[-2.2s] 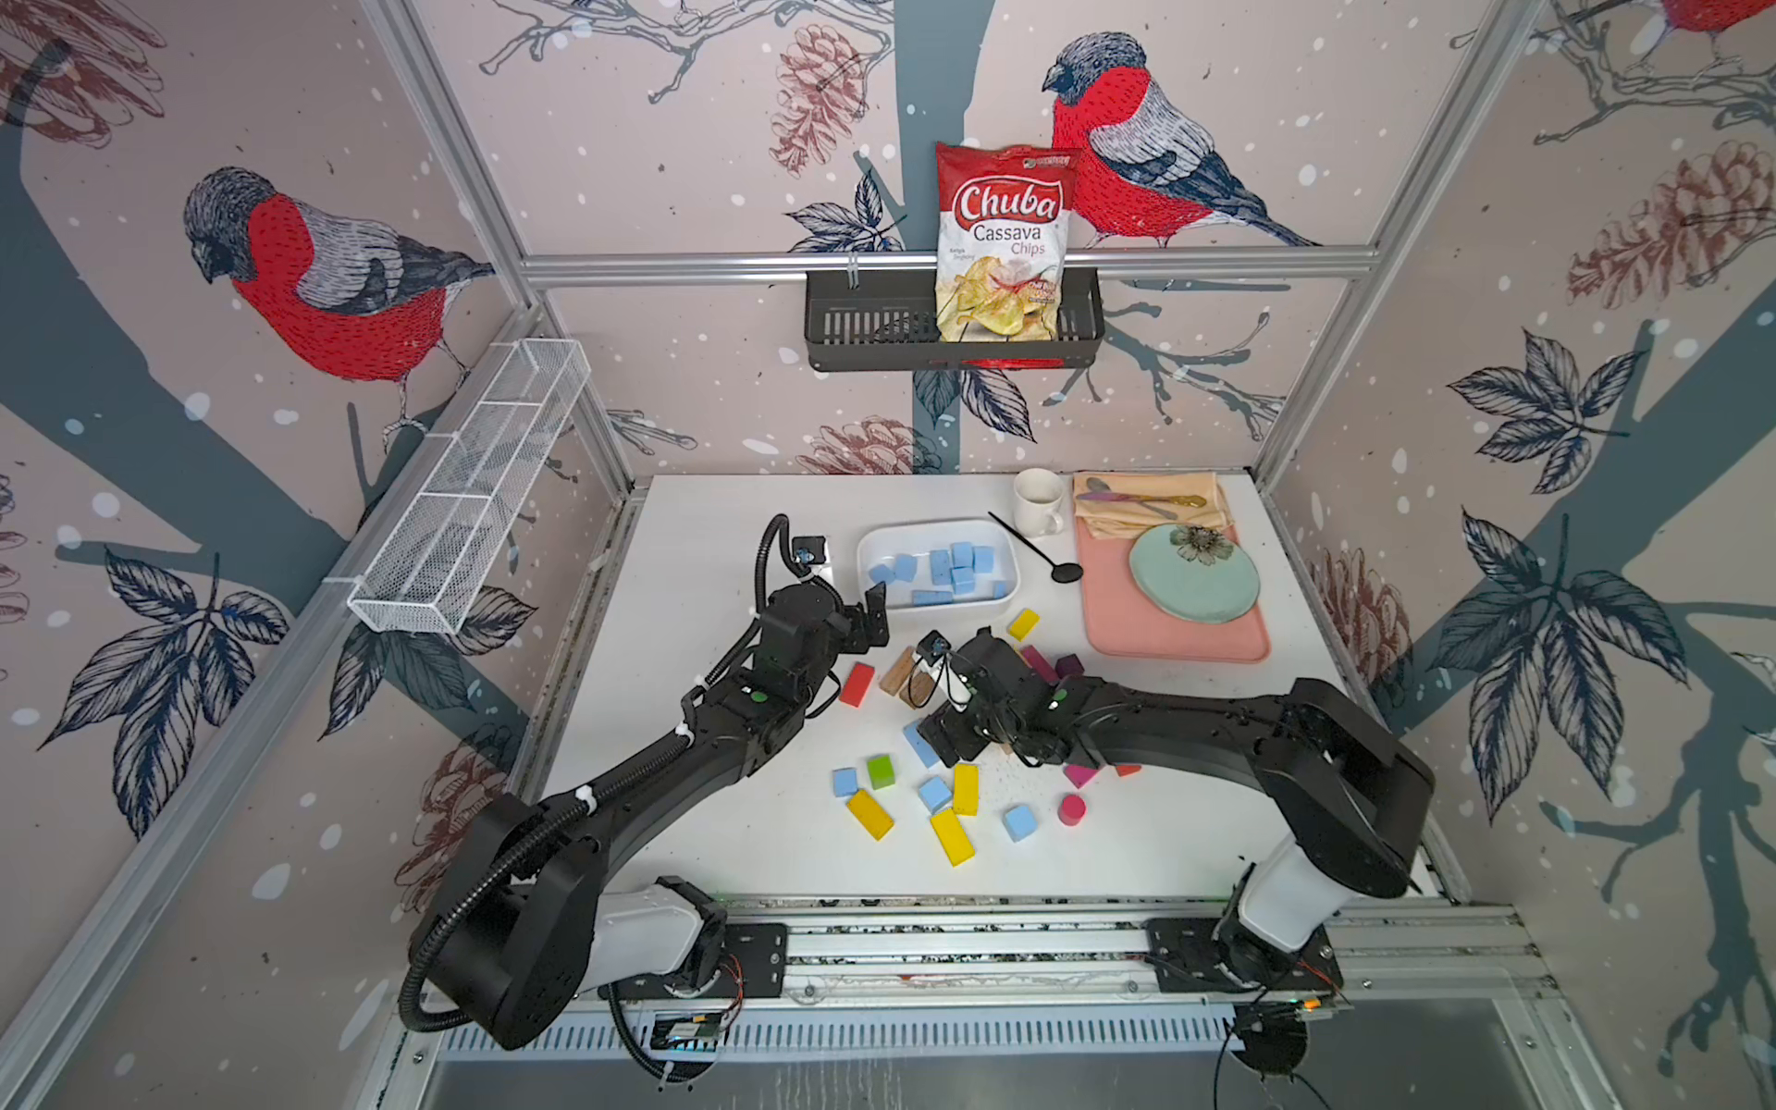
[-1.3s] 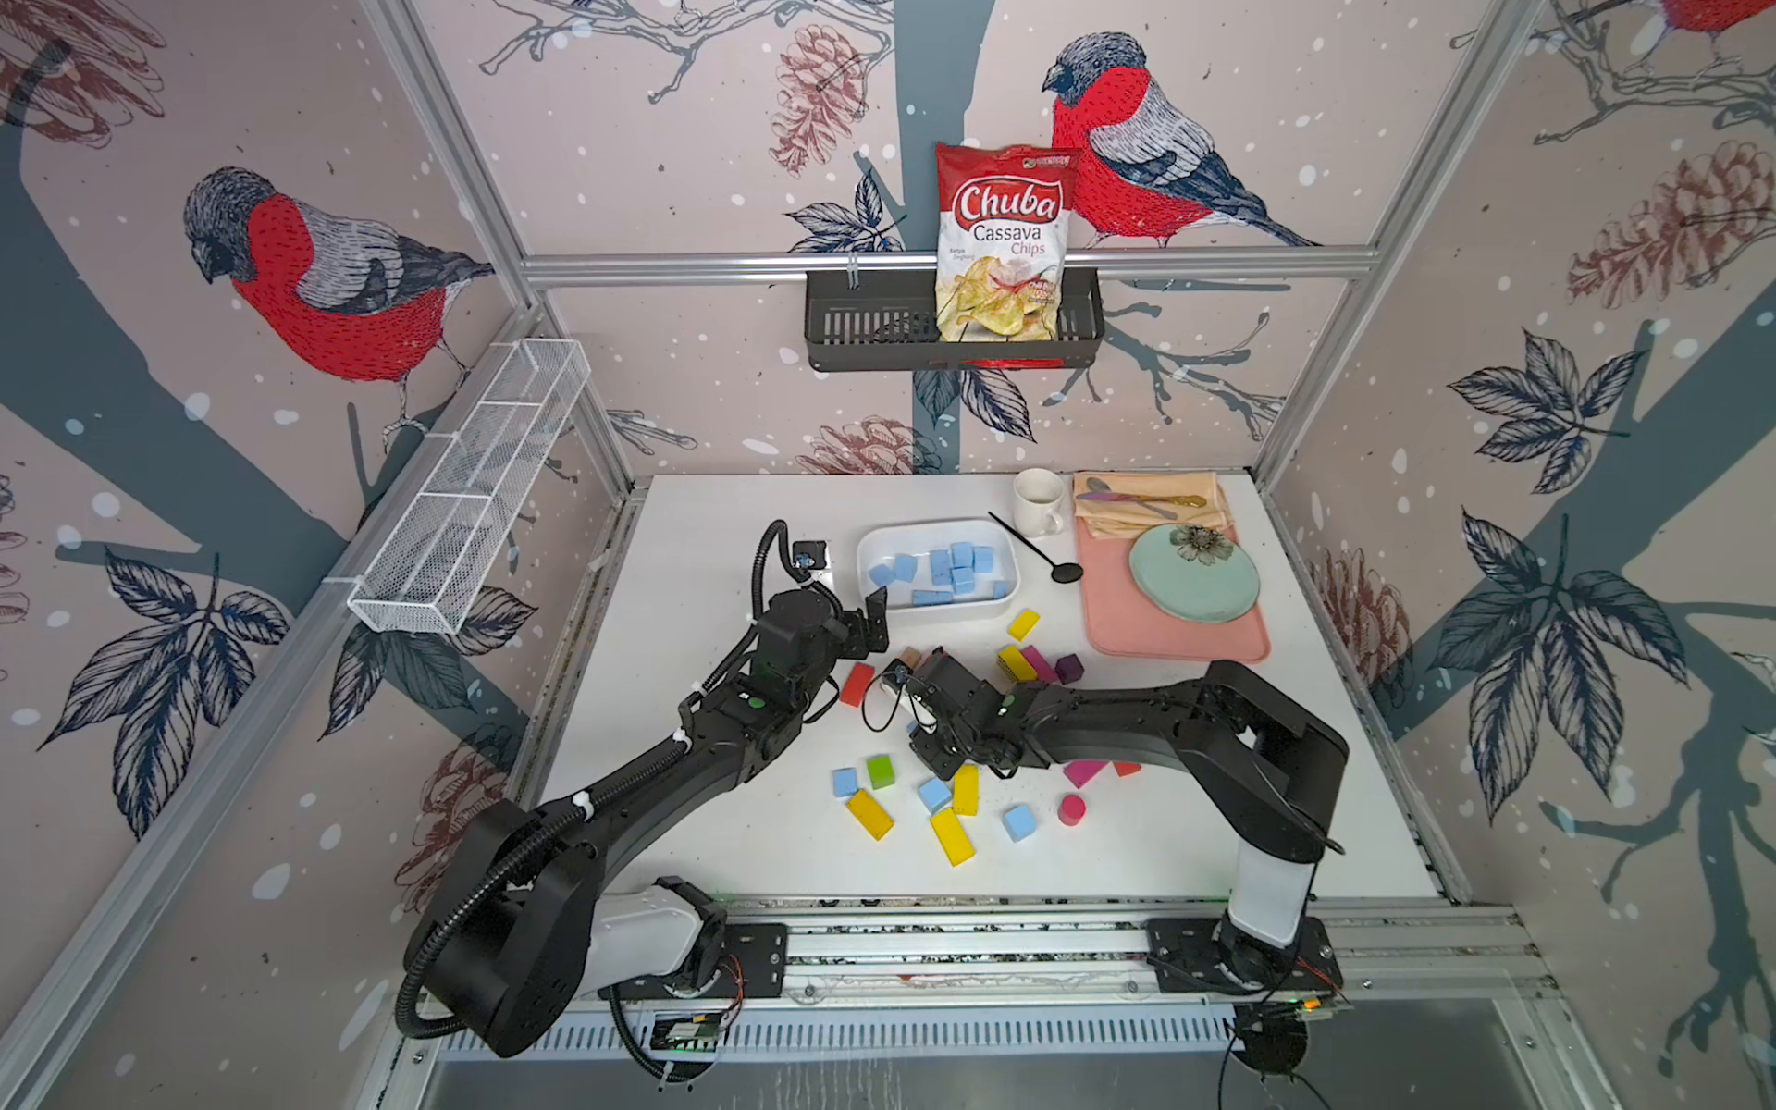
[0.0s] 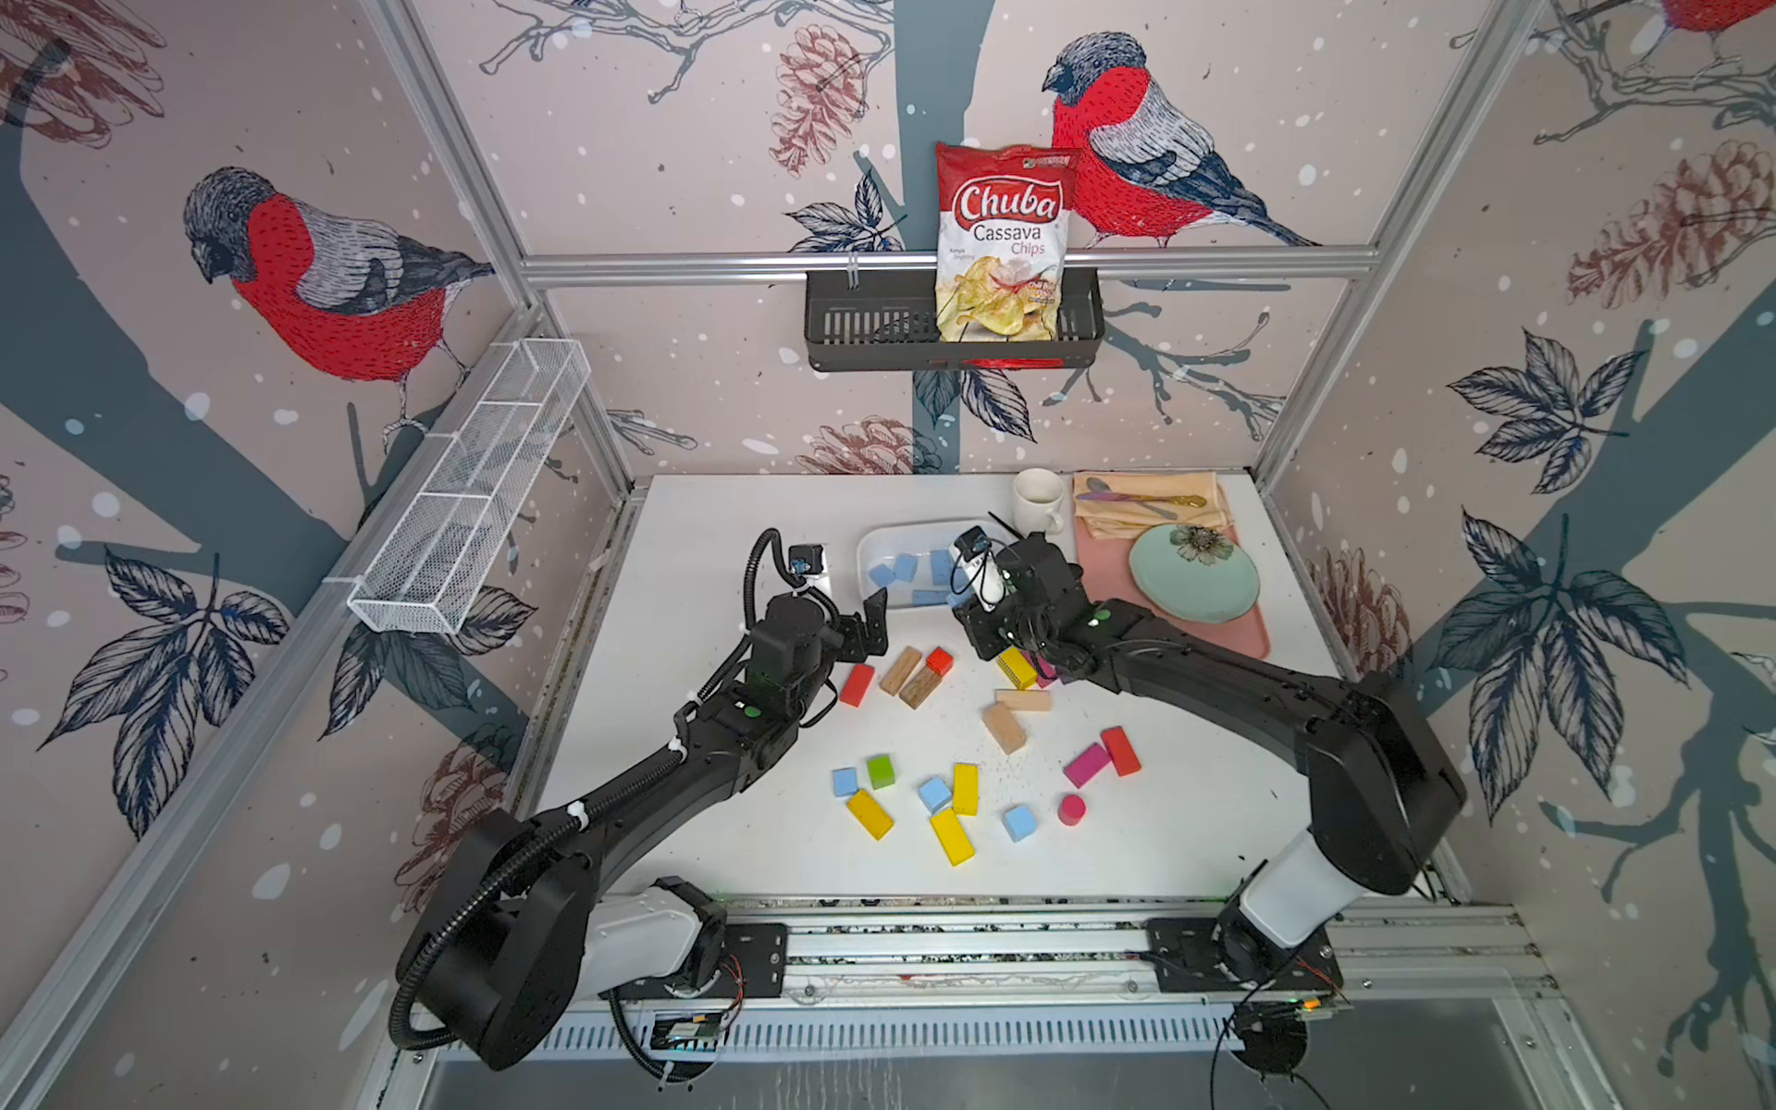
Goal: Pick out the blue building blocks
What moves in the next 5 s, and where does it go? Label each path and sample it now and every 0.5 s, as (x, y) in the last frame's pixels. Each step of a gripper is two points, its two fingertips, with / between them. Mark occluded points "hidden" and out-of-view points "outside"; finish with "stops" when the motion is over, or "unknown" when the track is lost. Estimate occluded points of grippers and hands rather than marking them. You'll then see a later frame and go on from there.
robot's left gripper: (817, 589)/(883, 591) (846, 588)/(909, 606) (858, 592)/(918, 613) (864, 590)/(923, 612) (866, 589)/(925, 610) (877, 594)/(934, 620) (905, 624)/(955, 659) (924, 685)/(967, 725) (922, 744)/(959, 780) (923, 773)/(951, 802) (923, 786)/(939, 802)
robot's right gripper: (954, 614)/(970, 603) (951, 563)/(968, 555) (939, 571)/(955, 566) (934, 579)/(954, 574) (930, 575)/(962, 568) (945, 573)/(1001, 554) (975, 640)/(1025, 609) (984, 662)/(1029, 624) (970, 684)/(1012, 642) stops

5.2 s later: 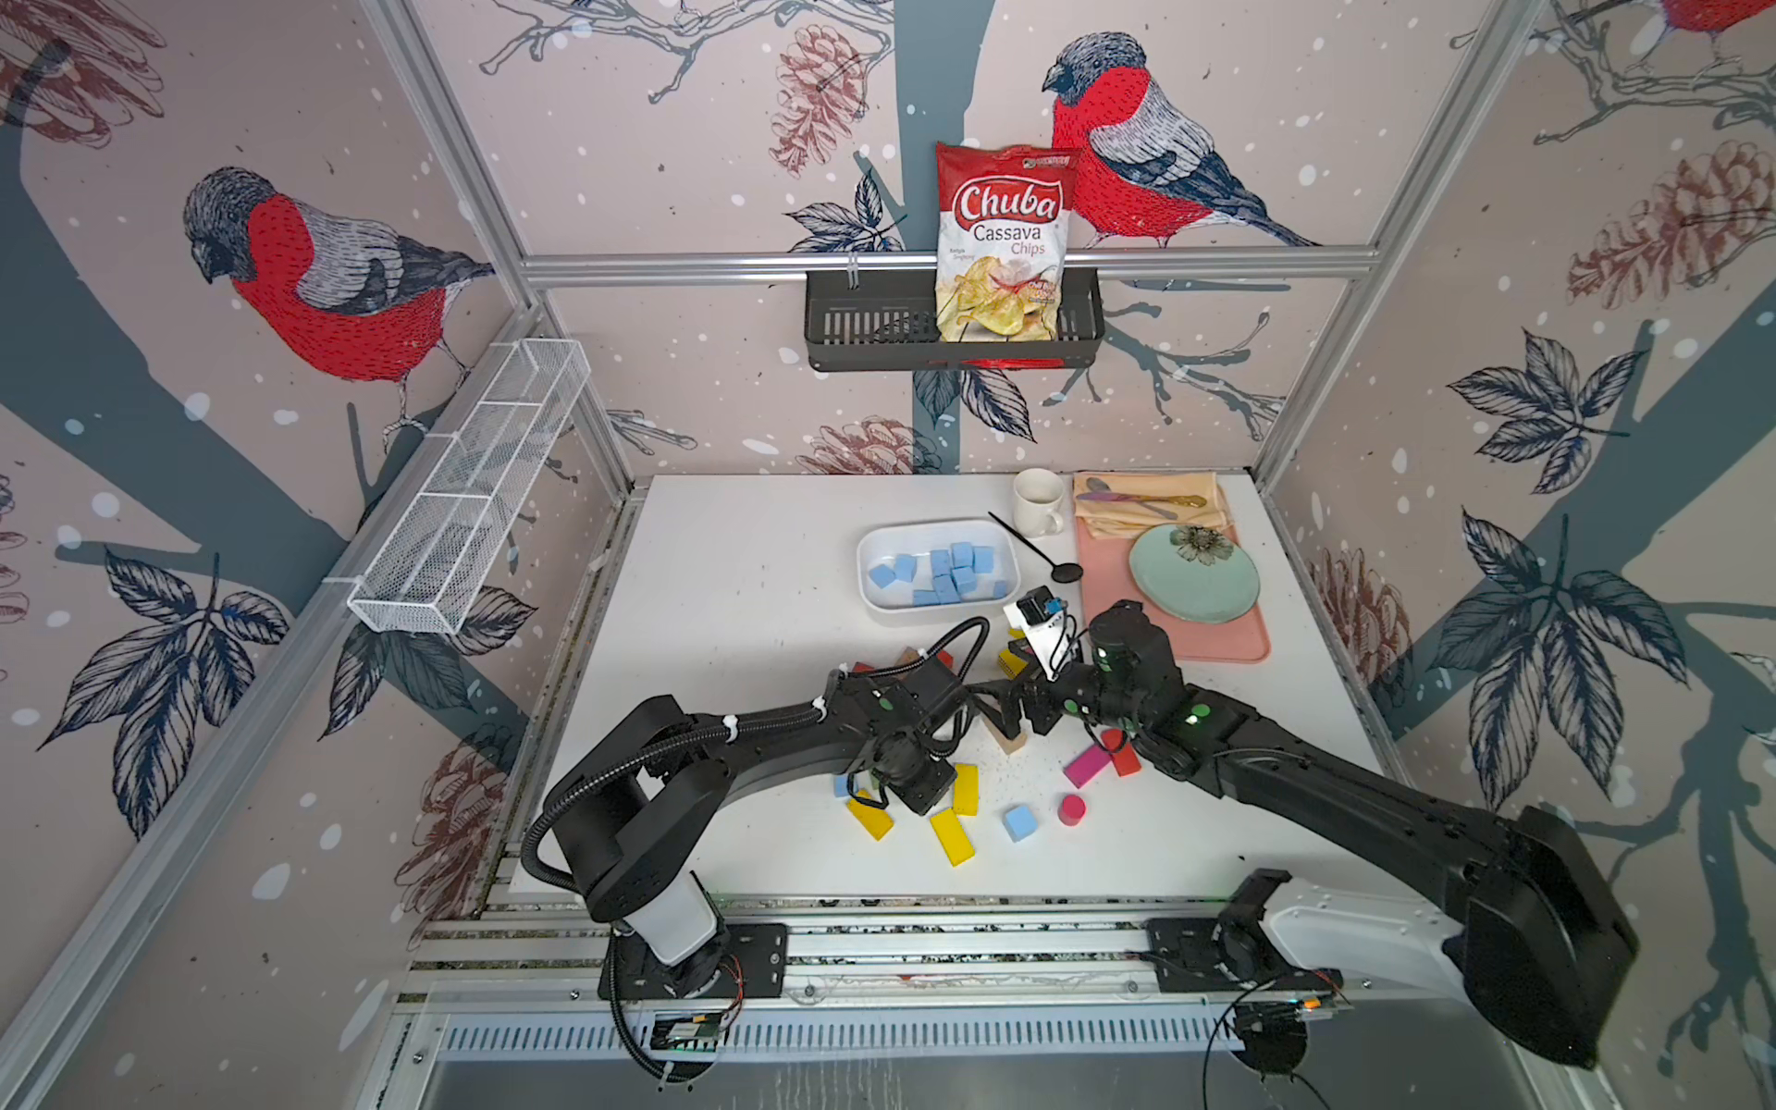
robot's left gripper: (921, 781)/(938, 797) (908, 712)/(927, 724) (913, 609)/(935, 616) (923, 561)/(944, 564) (930, 568)/(950, 570) (934, 578)/(954, 580) (928, 580)/(966, 584) (907, 574)/(962, 579) (852, 629)/(915, 635) (804, 713)/(865, 705) (813, 769)/(862, 758)

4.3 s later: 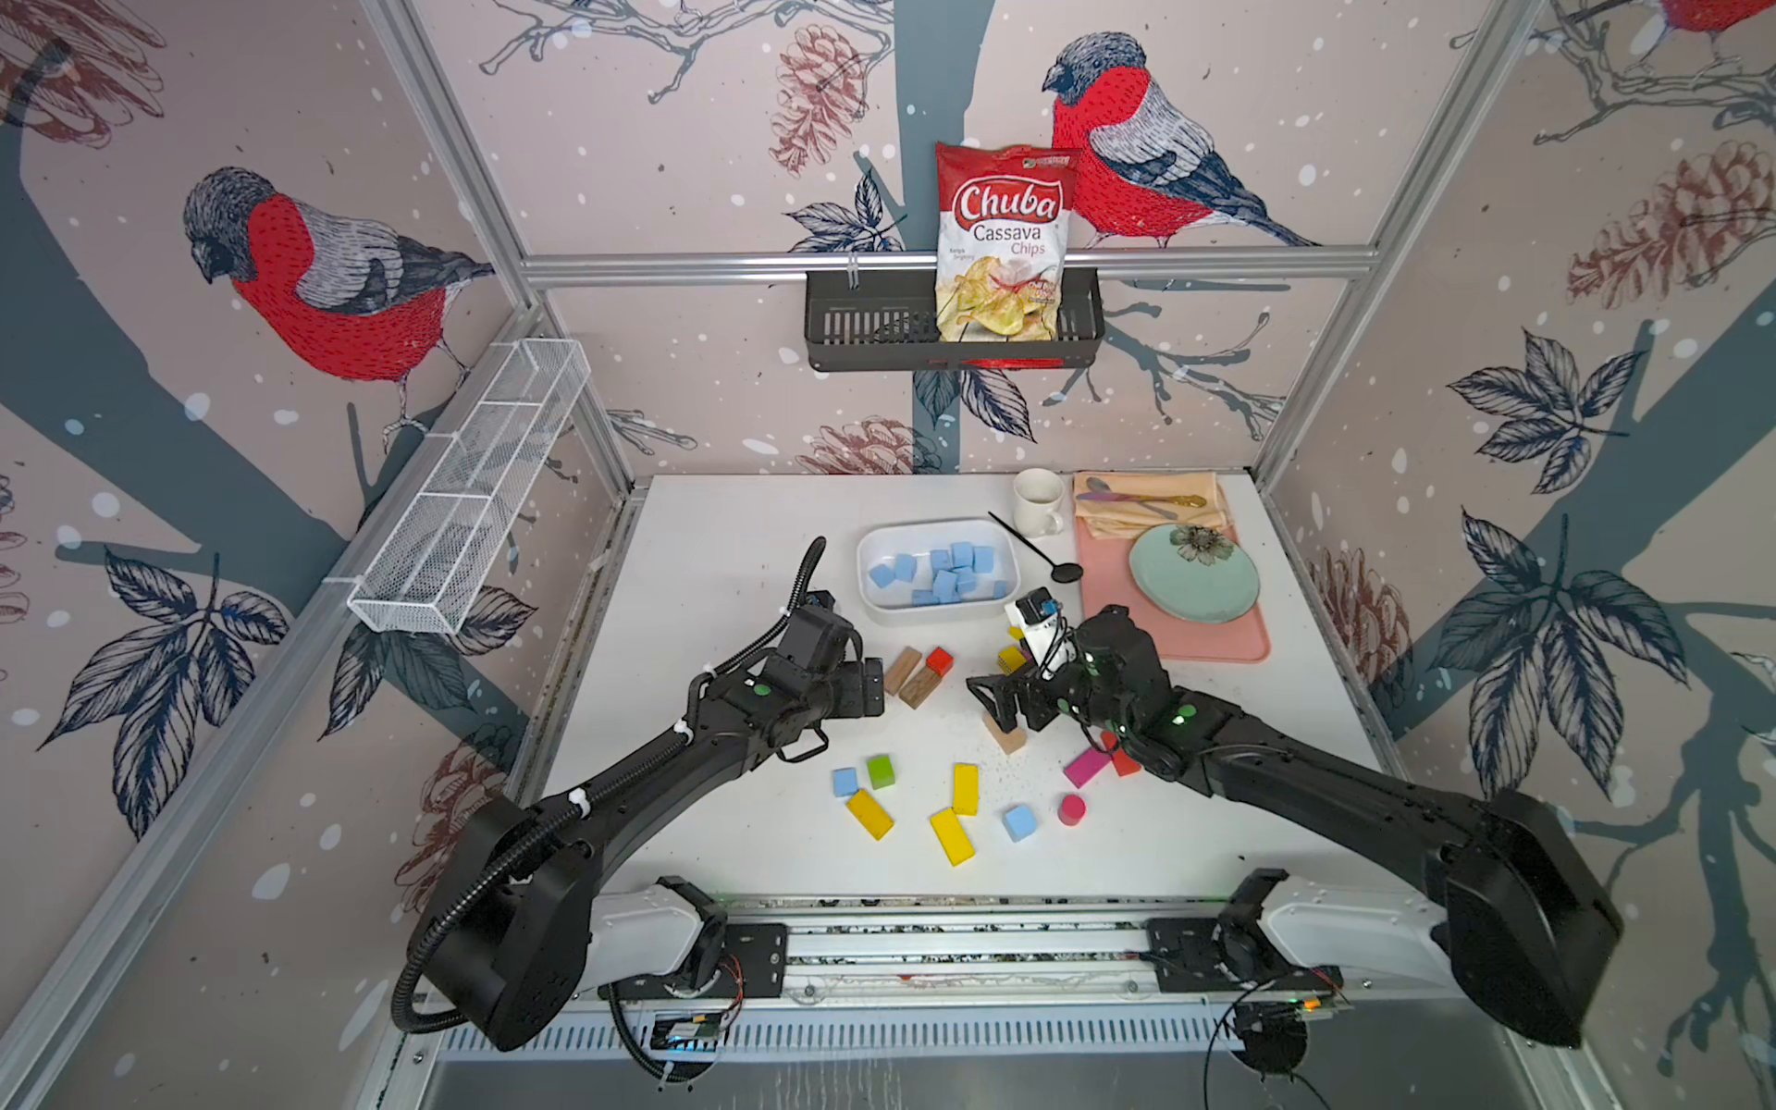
robot's left gripper: (816, 681)/(881, 678) (815, 751)/(870, 743) (812, 776)/(856, 765) (823, 779)/(856, 771) (836, 776)/(851, 773) (849, 758)/(861, 756) (865, 623)/(877, 621) (902, 540)/(913, 539) (917, 524)/(926, 523) (926, 536)/(935, 535) (924, 540)/(948, 538)

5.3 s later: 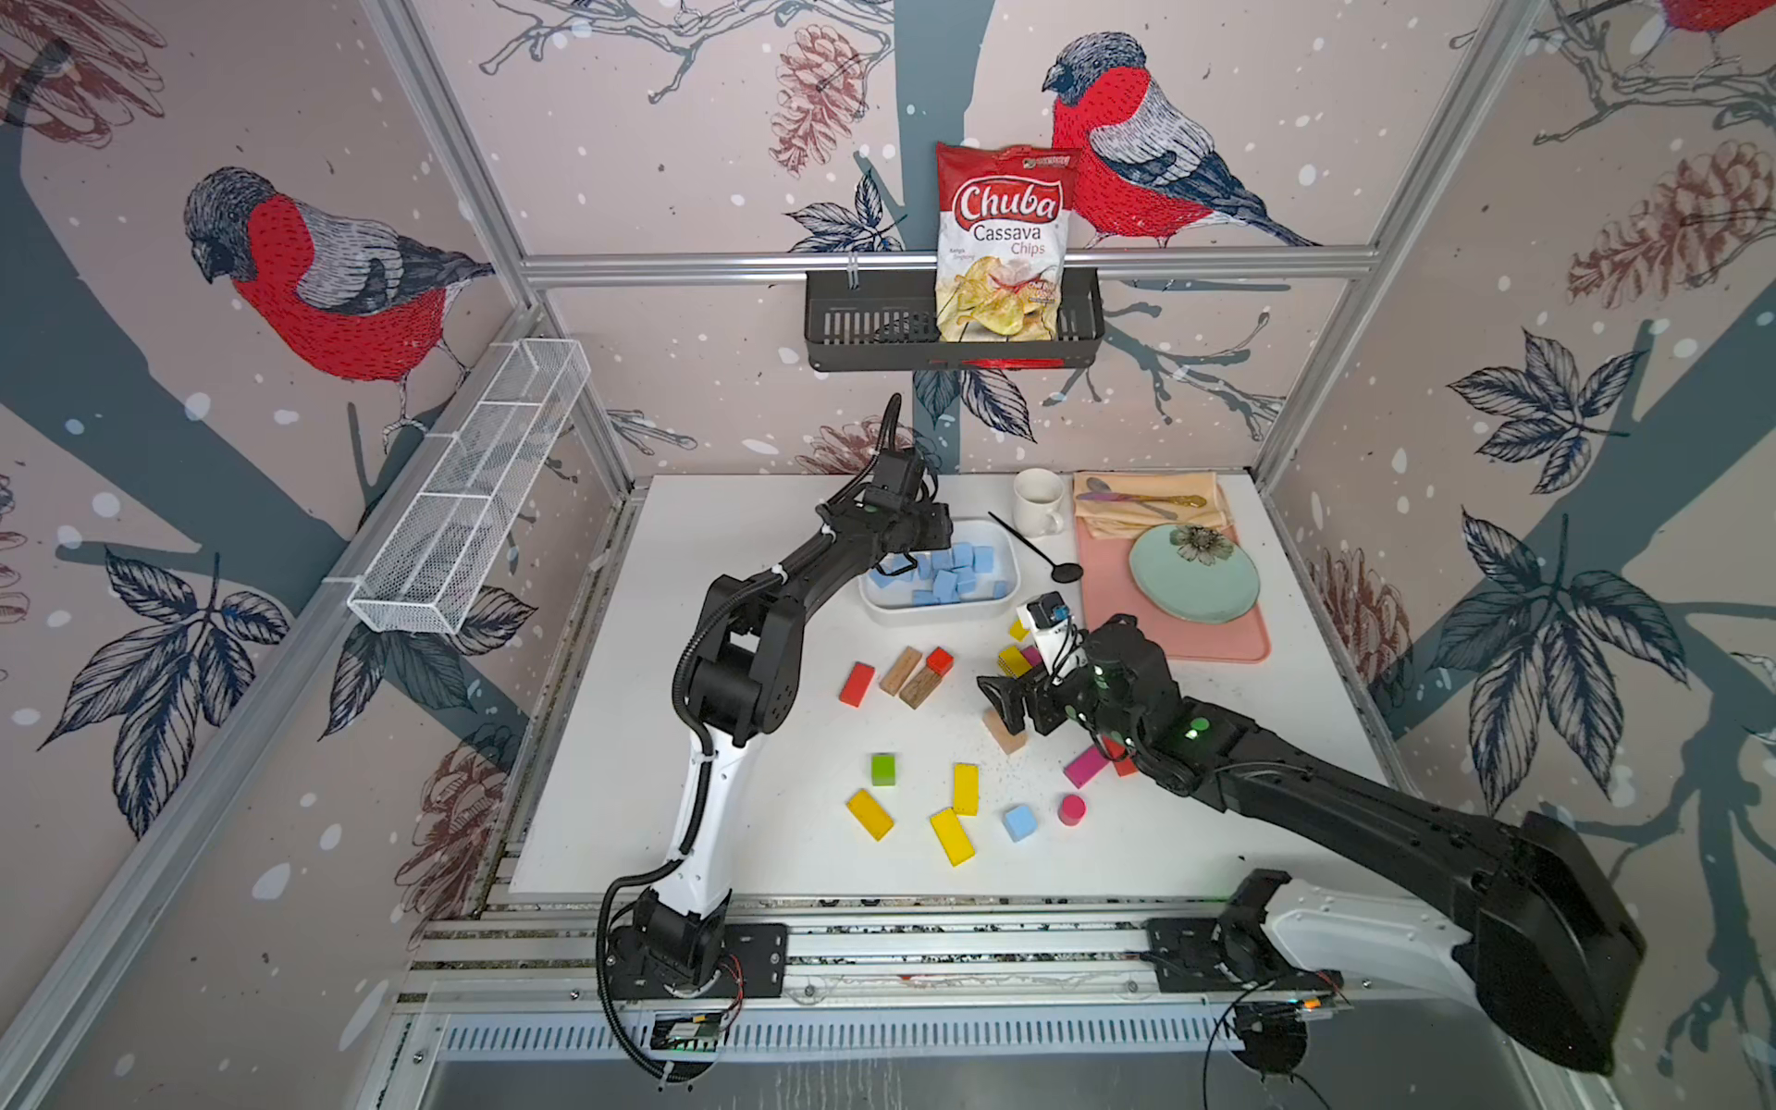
robot's left gripper: (919, 530)/(952, 527) (903, 546)/(954, 551) (906, 576)/(954, 604) (923, 629)/(951, 685) (949, 652)/(954, 719) stops
robot's right gripper: (979, 680)/(1034, 644) (980, 711)/(1035, 676) (987, 767)/(1047, 735) (999, 793)/(1061, 765) (1010, 811)/(1061, 787) (1004, 822)/(1046, 799) (1006, 829)/(1041, 808) (1009, 820)/(1048, 800) (1017, 822)/(1051, 807) stops

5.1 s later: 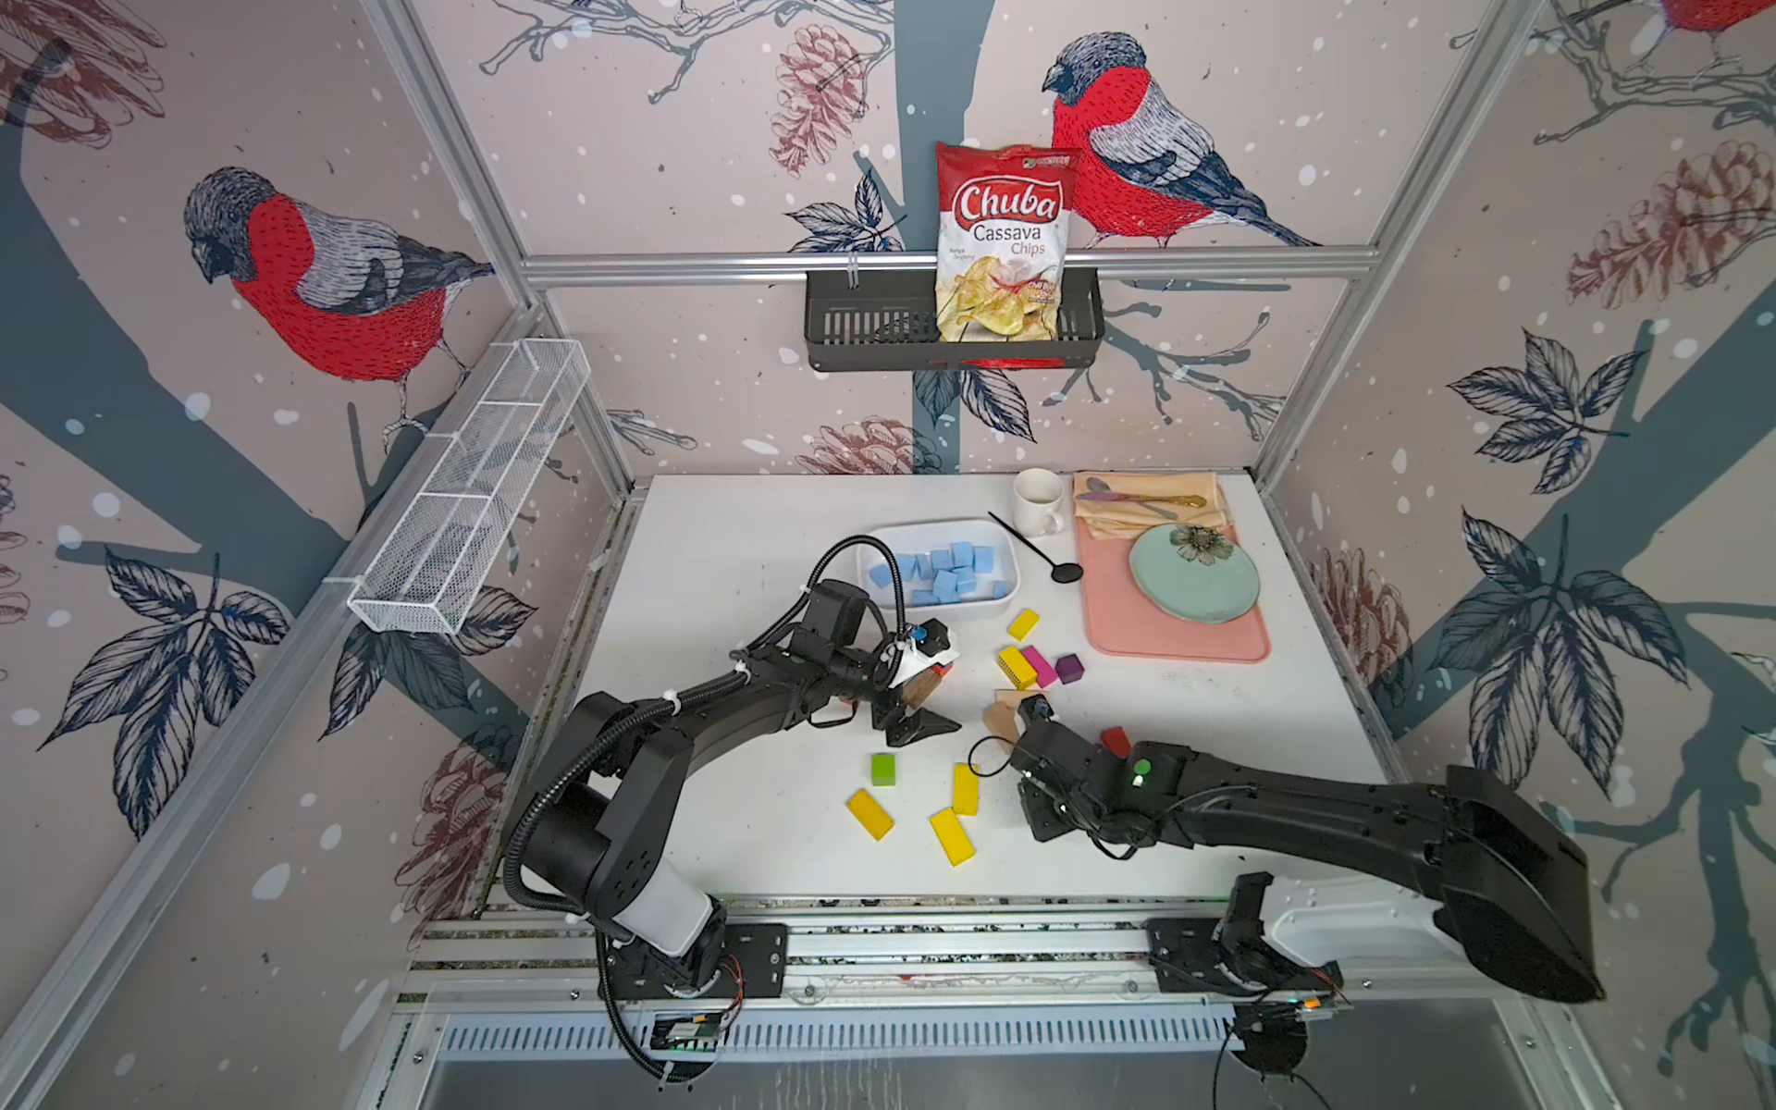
robot's left gripper: (949, 662)/(959, 727) (920, 629)/(947, 691) (887, 605)/(930, 658) (872, 598)/(921, 647) (864, 596)/(915, 643) (859, 594)/(912, 640) (857, 595)/(910, 640) (845, 597)/(901, 637) (781, 589)/(849, 608) (703, 618)/(774, 616) (672, 637)/(741, 626)
robot's right gripper: (1024, 800)/(1045, 792) (1027, 680)/(1048, 676) (988, 587)/(1008, 583) (960, 569)/(978, 565) (934, 572)/(951, 567) (905, 591)/(922, 584) (900, 588)/(933, 576) (895, 559)/(951, 540) (997, 536)/(1060, 522) (1159, 583)/(1228, 604) (1181, 616)/(1252, 637)

